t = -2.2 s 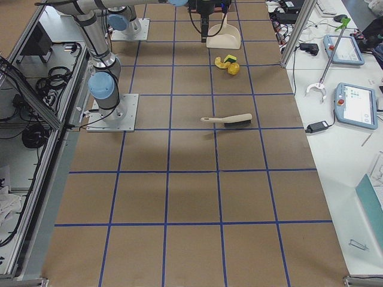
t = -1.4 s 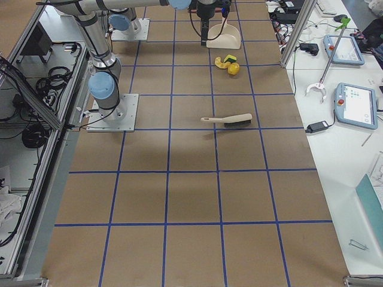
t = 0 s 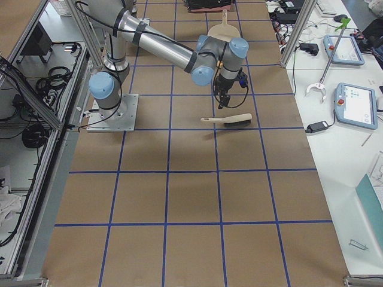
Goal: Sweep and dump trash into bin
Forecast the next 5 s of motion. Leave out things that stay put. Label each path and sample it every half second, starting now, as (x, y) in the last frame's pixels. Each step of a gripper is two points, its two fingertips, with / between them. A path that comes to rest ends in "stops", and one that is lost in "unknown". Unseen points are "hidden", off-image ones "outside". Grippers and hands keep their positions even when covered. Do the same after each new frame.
cream hand brush with black bristles: (231, 120) (231, 120) (231, 120) (231, 120) (231, 118) (231, 115) (232, 109) (229, 97) (227, 86) (224, 78) (220, 77)
robot's left gripper: (233, 4)/(221, 6) (234, 11)/(221, 12) (235, 18)/(223, 19) (232, 19)/(221, 19) (230, 22)/(218, 21) (229, 24)/(218, 23) (228, 26)/(217, 25) (226, 28)/(218, 27) (225, 28)/(220, 28) stops
robot's right gripper: (215, 95)/(219, 108) (212, 109)/(217, 122) (206, 114)/(211, 126) (206, 116)/(211, 127) (207, 120)/(208, 124) (208, 119)/(210, 122) (207, 107)/(208, 111) (205, 90)/(205, 92) (203, 79)/(203, 81) (201, 74)/(201, 76) (198, 73)/(198, 75)

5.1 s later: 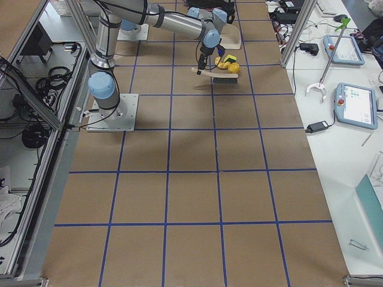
cream hand brush with black bristles: (220, 77) (220, 75) (220, 73) (220, 71) (222, 69) (222, 68) (221, 66) (219, 64) (219, 62) (218, 59) (218, 57)
round yellow-orange lump: (233, 69) (234, 68) (234, 67) (235, 66) (235, 65) (236, 63) (236, 62) (237, 61) (237, 60) (238, 59) (238, 57)
curved yellow croissant: (221, 63) (221, 63) (221, 63) (221, 63) (221, 63) (221, 62) (221, 62) (220, 61) (220, 59) (219, 57) (219, 55)
robot's right gripper: (198, 73)/(198, 75) (198, 70)/(199, 72) (198, 68)/(198, 70) (199, 67)/(200, 69) (202, 66)/(202, 68) (202, 65)/(202, 67) (200, 62)/(200, 64) (199, 60)/(199, 62) (199, 58)/(198, 60) (199, 56)/(199, 58) (199, 54)/(198, 56)

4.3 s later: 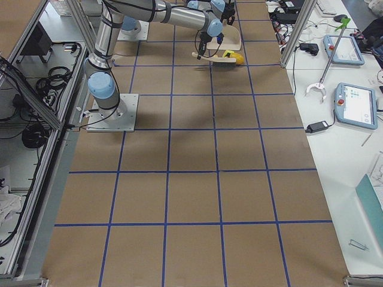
cream hand brush with black bristles: (218, 60) (218, 58) (218, 55) (217, 52) (216, 48) (215, 44) (214, 40) (212, 35) (215, 36) (220, 39) (226, 42)
yellow and green sponge: (229, 54) (229, 53) (229, 51) (229, 48) (229, 45) (229, 42) (228, 39) (227, 35) stops
curved yellow croissant: (220, 58) (219, 56) (219, 53) (219, 50) (219, 47) (219, 44) (218, 42) stops
robot's right gripper: (198, 57)/(198, 59) (199, 54)/(199, 57) (198, 53)/(198, 55) (197, 50)/(197, 52) (196, 46)/(196, 49) (195, 41)/(195, 44) (194, 36)/(194, 38) (191, 30)/(191, 33) (190, 28)/(190, 30) (197, 30)/(197, 33) (204, 39)/(204, 41)

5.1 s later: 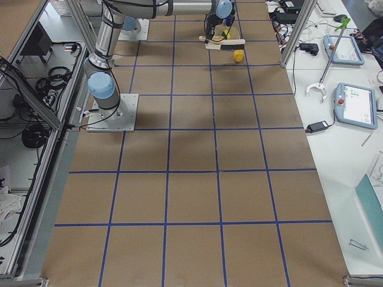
cream hand brush with black bristles: (227, 43) (237, 52) (244, 59) (244, 61) (241, 62) (239, 62) (235, 59) (232, 56) (229, 53) (227, 50) (224, 47)
round yellow-orange lump: (239, 56) (239, 56) (239, 56) (239, 55) (238, 54) (238, 54) (237, 51) (235, 49) (233, 46) (230, 42) (230, 40)
robot's right gripper: (206, 40)/(206, 43) (215, 51)/(216, 53) (224, 61)/(225, 63) (227, 66)/(229, 68) (223, 66)/(225, 69) (220, 64)/(222, 66) (216, 59)/(218, 62) (212, 56)/(214, 59) (210, 54)/(212, 56) (208, 50)/(209, 53) (205, 46)/(206, 48)

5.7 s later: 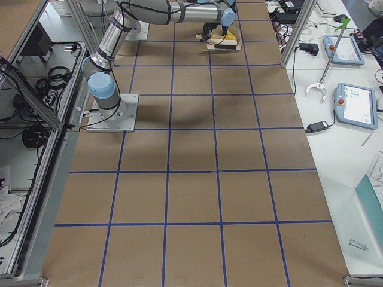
cream hand brush with black bristles: (221, 42) (219, 39) (220, 42) (223, 46) (226, 56) (230, 72) (234, 89) (236, 104) (238, 119) (236, 121) (235, 122)
beige dustpan: (224, 38) (224, 38) (224, 38) (224, 38) (224, 37) (225, 36) (226, 34) (228, 28) (231, 22) (226, 9) (223, 0)
yellow and green sponge: (226, 33) (226, 32) (226, 33) (226, 33) (226, 33) hidden hidden hidden (229, 19) hidden hidden
round yellow-orange lump: (231, 37) (232, 36) (233, 37) (233, 38) (233, 38) hidden hidden hidden (238, 20) hidden hidden
curved yellow croissant: (217, 38) (218, 37) (218, 38) (219, 39) (220, 39) hidden hidden hidden (223, 25) hidden hidden
robot's left gripper: (224, 29)/(223, 29) (224, 29)/(223, 29) (224, 29)/(223, 29) (224, 29)/(223, 29) (224, 29)/(223, 29) (225, 29)/(224, 29) (226, 29)/(224, 29) (226, 25)/(225, 25) (227, 17)/(225, 17) outside outside
robot's right gripper: (202, 38)/(202, 41) (200, 34)/(200, 37) (200, 35)/(200, 38) (201, 39)/(202, 42) (205, 49)/(205, 52) (206, 66)/(206, 69) (211, 84)/(211, 87) (214, 104)/(214, 108) (214, 117)/(214, 121) (212, 118)/(212, 122) (210, 118)/(211, 122)

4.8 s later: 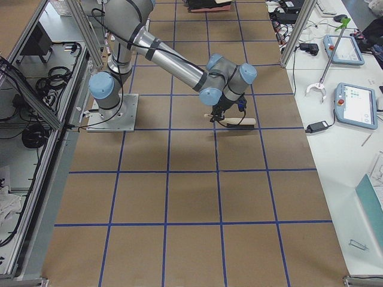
robot's right gripper: (211, 118)/(211, 122) (211, 116)/(211, 120) (212, 117)/(212, 120) (212, 117)/(212, 121) (211, 117)/(211, 121) (211, 118)/(211, 121) (211, 118)/(211, 122) (211, 117)/(211, 122) (211, 116)/(212, 123) (214, 110)/(216, 121) (218, 95)/(220, 108)

